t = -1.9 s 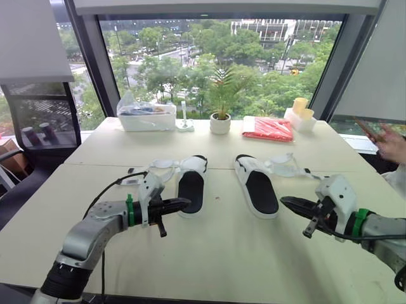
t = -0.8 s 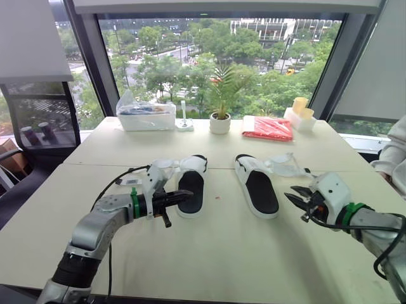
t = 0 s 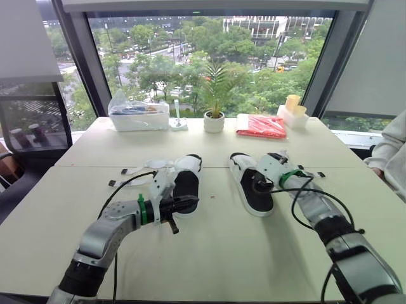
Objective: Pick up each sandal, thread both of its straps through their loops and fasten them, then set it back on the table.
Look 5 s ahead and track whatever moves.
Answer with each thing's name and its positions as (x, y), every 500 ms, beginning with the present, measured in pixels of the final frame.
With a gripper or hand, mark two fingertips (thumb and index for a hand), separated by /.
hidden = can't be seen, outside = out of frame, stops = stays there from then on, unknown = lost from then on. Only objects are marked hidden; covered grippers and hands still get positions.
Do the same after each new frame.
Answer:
white sandal with black insole: (251, 183) (248, 183) (256, 199) (255, 218) (252, 225) (256, 227) (261, 229) stops
left gripper: (199, 199)/(197, 201) (196, 201)/(195, 204) (198, 200)/(196, 202) (205, 202)/(204, 203) (202, 207)/(201, 209) (220, 215)/(219, 217) (235, 220)/(235, 224) (236, 223)/(236, 226) stops
right gripper: (259, 165)/(248, 177) (246, 166)/(241, 172) (239, 182)/(239, 184) (232, 206)/(233, 209) (227, 201)/(227, 204) (250, 195)/(249, 215) (271, 190)/(268, 223) (274, 187)/(260, 204) (264, 181)/(252, 186) (247, 174)/(246, 176) (248, 173)/(246, 176)
person's hand: (373, 168)/(378, 175) (371, 167)/(376, 174) (365, 164)/(371, 171) (366, 165)/(370, 170) (368, 166)/(372, 171) (374, 169)/(378, 175) (381, 174)/(385, 179) outside outside outside outside

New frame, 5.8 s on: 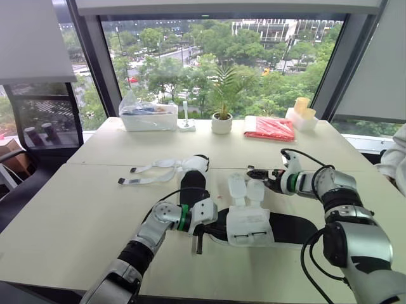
left gripper: (237, 228)/(237, 231) (236, 228)/(236, 231) (236, 228)/(236, 232) (236, 229)/(236, 232) (236, 231)/(236, 234) (237, 232)/(237, 235) (240, 232)/(240, 235) (243, 233)/(243, 236) stops
right gripper: (248, 171)/(247, 174) (246, 179)/(244, 182) (244, 187)/(242, 190) (243, 196)/(241, 200) (249, 213)/(246, 224) (261, 227)/(261, 250) (272, 239)/(272, 268) (261, 256)/(256, 268) (251, 258)/(250, 261) (255, 227)/(254, 230) (255, 204)/(253, 206)

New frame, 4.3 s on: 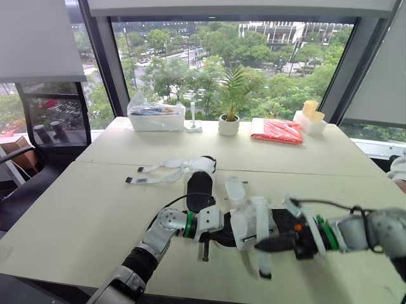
right gripper: (256, 244)/(254, 247) (254, 201)/(253, 203) (255, 207)/(254, 209) (252, 210)/(251, 212) (253, 209)/(252, 211) (254, 209)/(253, 211) (256, 210)/(254, 213) (255, 211)/(254, 213) (258, 229)/(256, 232) (278, 226)/(282, 246) (276, 234)/(273, 256)

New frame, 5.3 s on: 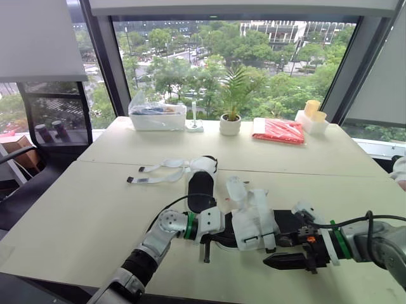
white sandal with black insole: (264, 229) (265, 229) (273, 236) (278, 241) stops
right gripper: (271, 241)/(263, 262) (268, 262)/(263, 271) outside outside (264, 214)/(262, 216) (267, 211)/(263, 217) (278, 203)/(268, 219) (277, 196)/(269, 211) (259, 201)/(258, 203) (232, 199)/(231, 201) (234, 178)/(233, 180)

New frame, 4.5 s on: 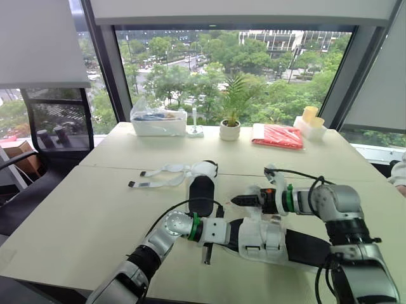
right gripper: (232, 199)/(231, 201) (234, 178)/(233, 180) (235, 169)/(235, 171) (246, 198)/(244, 200) (252, 232)/(255, 241) (274, 256)/(275, 285) (277, 266)/(272, 297) (263, 273)/(257, 289) (248, 276)/(246, 278) (247, 250)/(246, 252) (250, 238)/(249, 240)

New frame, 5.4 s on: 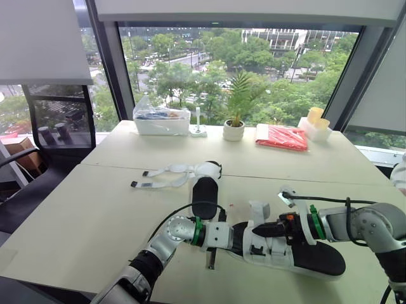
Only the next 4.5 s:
right gripper: (253, 229)/(252, 231) (253, 234)/(252, 236) (254, 236)/(252, 238) (252, 239)/(251, 241) (251, 242)/(249, 245) (251, 246)/(249, 249) (251, 250)/(249, 252) (251, 249)/(249, 252) (251, 241)/(250, 243) (247, 235)/(246, 237)

